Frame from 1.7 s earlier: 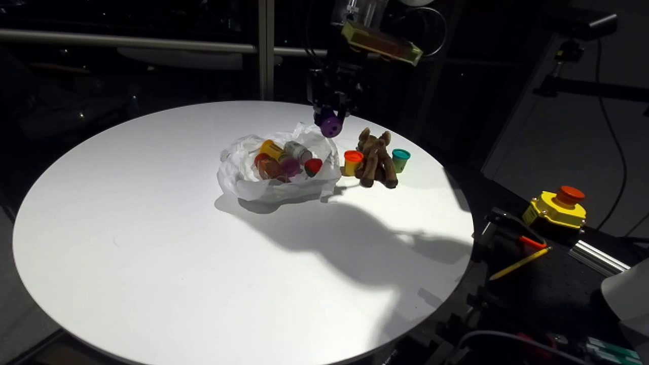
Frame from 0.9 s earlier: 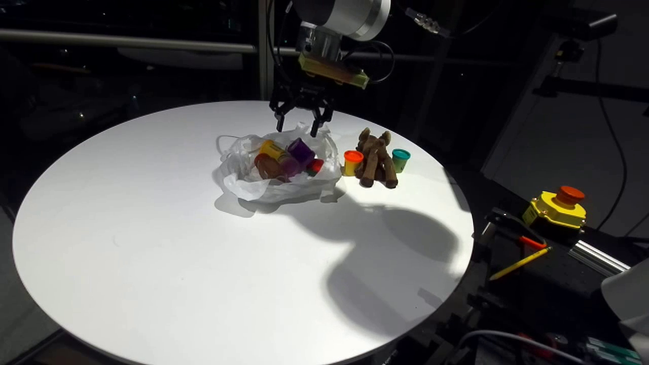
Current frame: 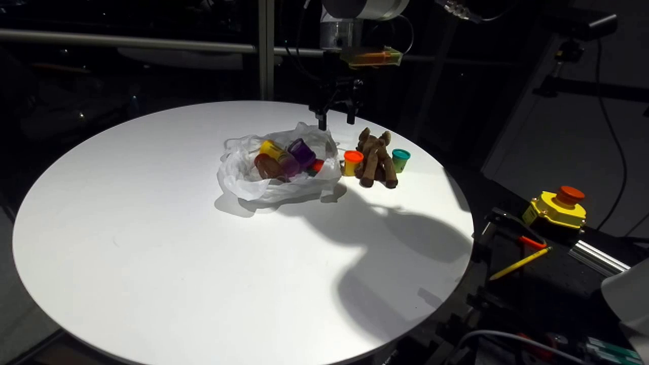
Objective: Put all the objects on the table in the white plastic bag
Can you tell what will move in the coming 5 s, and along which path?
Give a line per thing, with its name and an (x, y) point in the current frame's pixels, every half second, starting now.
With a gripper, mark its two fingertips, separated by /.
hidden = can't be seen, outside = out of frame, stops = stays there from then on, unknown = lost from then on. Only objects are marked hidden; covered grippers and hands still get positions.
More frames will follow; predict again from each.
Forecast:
yellow tub with orange lid: (353, 163) (353, 163) (353, 163) (353, 163) (354, 164) (350, 151) (342, 133) (320, 118) (321, 132) (321, 146) (321, 153)
gripper: (350, 123)/(324, 130) (362, 131)/(342, 143) (364, 148)/(346, 161) (363, 148)/(346, 161) (365, 155)/(350, 167) (361, 158)/(351, 165) (352, 125)/(342, 131) (330, 115)/(317, 120) (326, 136)/(312, 141) (332, 141)/(317, 148) (341, 117)/(317, 126)

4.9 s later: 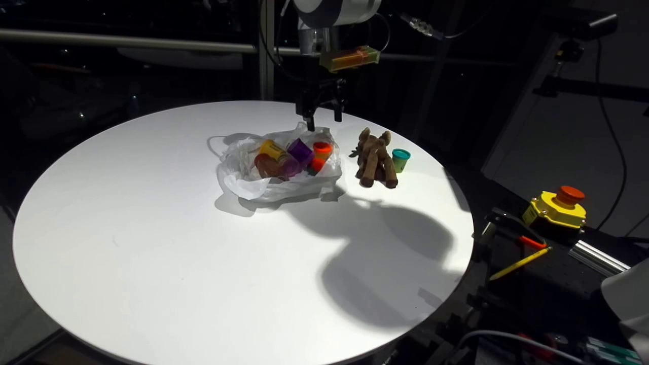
brown plush moose: (376, 158) (376, 158) (376, 158) (376, 158) (377, 160) (379, 162) (376, 160) (363, 147) (339, 109) (302, 54) (259, 69)
gripper: (338, 121)/(313, 131) (381, 118)/(353, 120) (396, 132)/(366, 125) (392, 139)/(361, 134) (392, 163)/(360, 165) (394, 165)/(364, 172) (386, 167)/(369, 172) (374, 160)/(369, 161) (363, 111)/(358, 112) (334, 36)/(328, 37) (296, 91)/(290, 91)

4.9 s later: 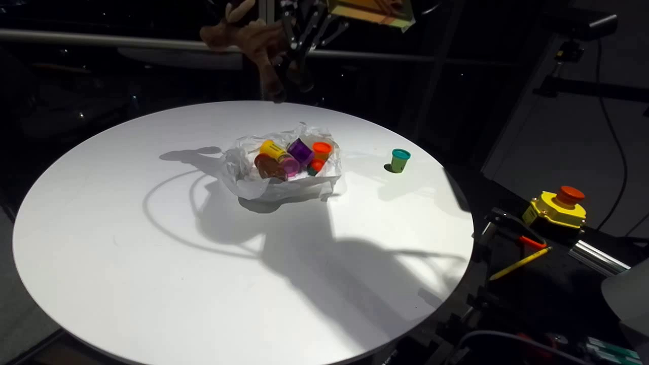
brown plush moose: (261, 47) (254, 131) (259, 123) (266, 140) (271, 147) stops
gripper: (298, 58)/(291, 58) (290, 151)/(284, 152) (287, 123)/(281, 123) (290, 145)/(284, 145) (306, 160)/(300, 160) (324, 130)/(301, 127) (382, 119)/(351, 112) (417, 141)/(386, 138) (409, 146)/(378, 146) (414, 151)/(382, 152) (417, 156)/(386, 158)

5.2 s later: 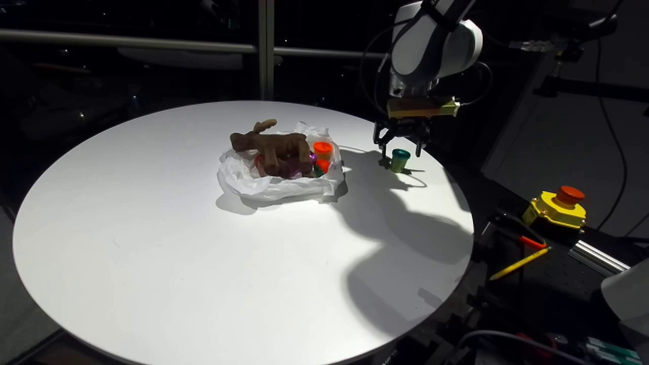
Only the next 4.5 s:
purple tub: (303, 158) (303, 158) (303, 158) (303, 158) (303, 158) (305, 161) (310, 166) stops
green tub with teal lid: (400, 160) (396, 158) (384, 143) (335, 108) (304, 120) (304, 128) (302, 143) (300, 151) stops
gripper: (416, 155)/(385, 157) (408, 156)/(391, 157) (395, 140)/(378, 140) (347, 105)/(328, 102) (316, 118)/(297, 116) (317, 127)/(298, 126) (323, 144)/(295, 147) (315, 128)/(280, 128) (318, 78)/(271, 66) outside

